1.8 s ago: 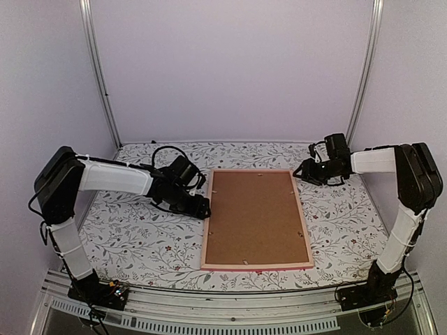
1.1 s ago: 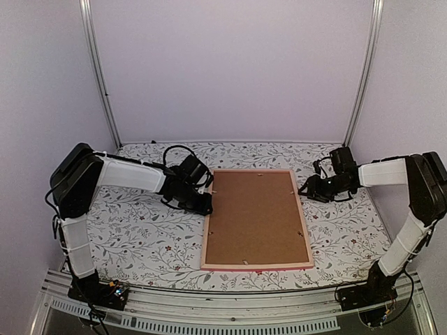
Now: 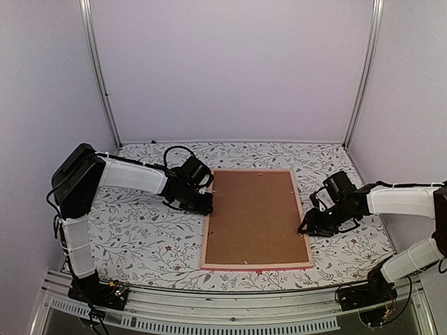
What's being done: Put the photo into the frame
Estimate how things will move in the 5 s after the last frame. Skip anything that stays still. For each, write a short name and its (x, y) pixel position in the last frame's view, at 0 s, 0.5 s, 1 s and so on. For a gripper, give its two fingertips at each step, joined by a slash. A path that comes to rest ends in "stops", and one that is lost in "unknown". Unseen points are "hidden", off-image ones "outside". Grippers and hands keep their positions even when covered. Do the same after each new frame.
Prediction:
robot's right gripper: (298, 231)/(309, 234) (300, 236)/(309, 238) (300, 235)/(308, 237) (301, 234)/(305, 235) (296, 233)/(303, 234) (296, 230)/(303, 231) (297, 231)/(303, 231) (295, 229)/(301, 229) (293, 227)/(301, 228) (293, 222)/(303, 222) (293, 226)/(303, 224)

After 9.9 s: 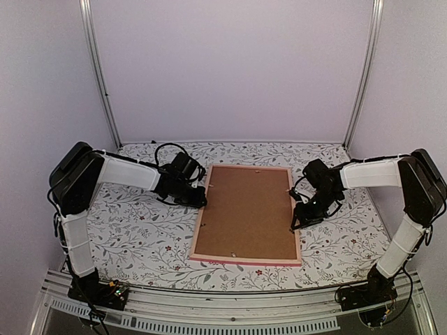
robot's right gripper: (292, 228)/(300, 227) (291, 231)/(300, 229) (288, 230)/(298, 229) (287, 230)/(297, 229) (286, 226)/(300, 225) (288, 233)/(302, 231) (287, 235)/(300, 232) (284, 231)/(297, 230) (283, 228)/(295, 228) stops

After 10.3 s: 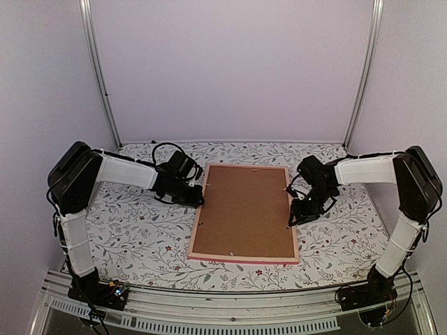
robot's left gripper: (199, 203)/(204, 203) (199, 203)/(204, 203) (199, 203)/(204, 203) (199, 203)/(203, 203) (199, 203)/(204, 203) (199, 203)/(203, 203) (199, 203)/(204, 203) (195, 205)/(204, 206) (186, 199)/(207, 201) (183, 201)/(205, 203) (183, 205)/(201, 206)
robot's right gripper: (290, 224)/(298, 223) (290, 222)/(300, 222) (288, 223)/(299, 223) (288, 225)/(297, 224) (290, 225)/(296, 224) (290, 224)/(296, 224) (287, 221)/(296, 221) (286, 216)/(292, 217) (282, 206)/(286, 206) (283, 205)/(299, 202) (260, 216)/(275, 207)

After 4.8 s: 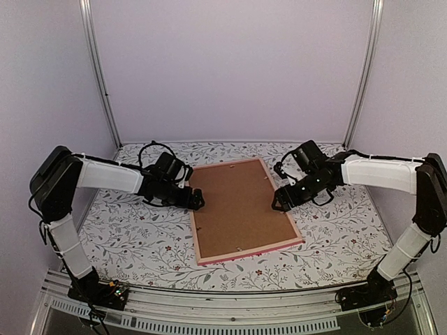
robot's left gripper: (181, 202)/(203, 204) (185, 206)/(199, 207) (188, 207)/(197, 208) (189, 207)/(197, 207) (190, 206)/(197, 207) (191, 206)/(197, 206) stops
robot's right gripper: (273, 207)/(289, 201) (245, 233)/(258, 219) (236, 247)/(248, 230) (239, 250)/(249, 233) (240, 248)/(250, 231) (237, 248)/(248, 232) (236, 249)/(247, 233) (236, 249)/(246, 233) (236, 248)/(246, 234) (237, 248)/(245, 234) (240, 248)/(247, 234)

